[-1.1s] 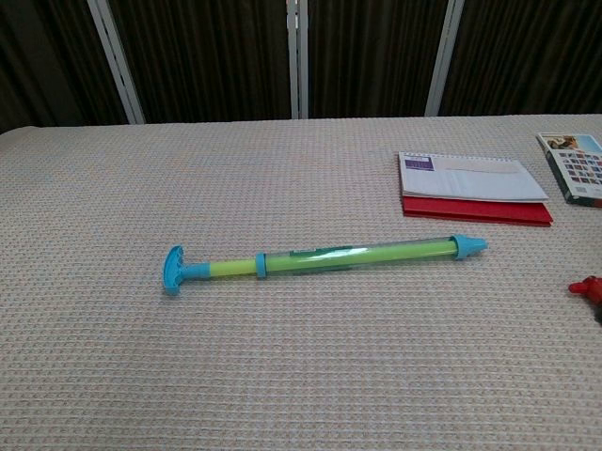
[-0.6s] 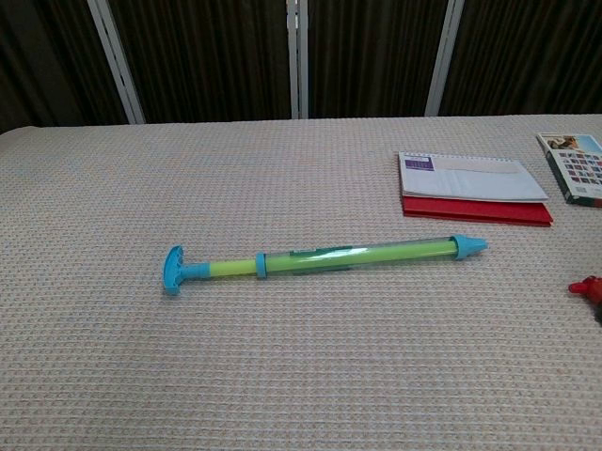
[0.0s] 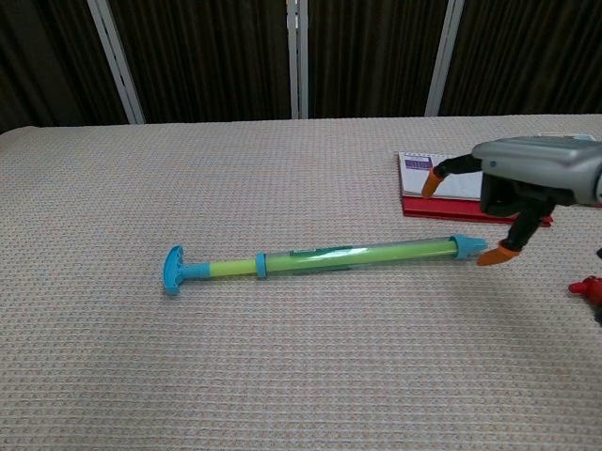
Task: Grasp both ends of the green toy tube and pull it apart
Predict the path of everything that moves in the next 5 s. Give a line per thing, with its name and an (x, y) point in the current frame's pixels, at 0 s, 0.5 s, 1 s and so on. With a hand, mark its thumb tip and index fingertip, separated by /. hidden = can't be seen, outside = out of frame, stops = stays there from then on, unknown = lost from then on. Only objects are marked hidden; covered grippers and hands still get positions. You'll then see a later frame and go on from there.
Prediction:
green and blue toy water pump tube: (325, 259) (325, 259) (325, 260) (326, 261) (334, 264) (340, 269) (336, 270) (334, 272) (335, 272) (334, 267) (333, 254)
left robot hand: outside outside outside outside outside (151, 275)/(172, 238) (193, 293)/(205, 268) (203, 302)/(214, 279) (204, 308)/(211, 285) (198, 302)/(200, 281) (177, 288)/(177, 269)
right robot hand: (479, 262)/(425, 195) (443, 266)/(406, 222) (442, 263)/(419, 234) (442, 261)/(427, 241) (452, 262)/(437, 244) (461, 265)/(445, 247) (456, 264)/(441, 246) (454, 265)/(439, 247) (455, 264)/(440, 246) (459, 258)/(444, 240) (474, 241)/(461, 223)

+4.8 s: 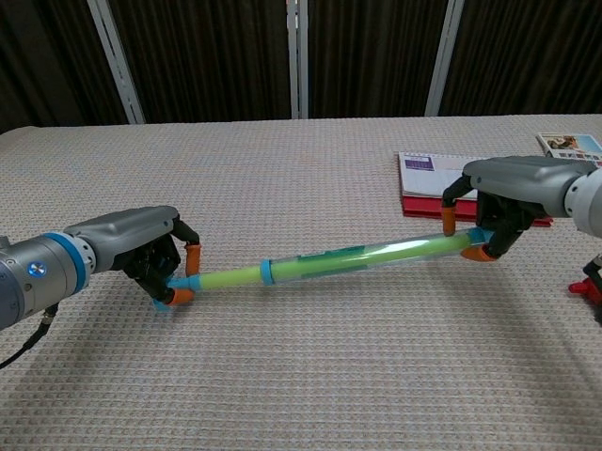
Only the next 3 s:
green and blue toy water pump tube: (334, 262) (334, 241) (337, 221) (339, 216) (340, 214) (331, 227) (318, 248)
left robot hand: (192, 295)/(192, 275) (157, 279)/(156, 261) (126, 270)/(125, 253) (111, 267)/(110, 250) (103, 263)/(102, 246) (86, 255)/(96, 208) (66, 246)/(92, 154)
right robot hand: (462, 253)/(449, 235) (494, 224)/(481, 205) (531, 195)/(518, 179) (553, 188)/(539, 171) (564, 186)/(550, 169) (568, 150)/(571, 120) (563, 97)/(593, 47)

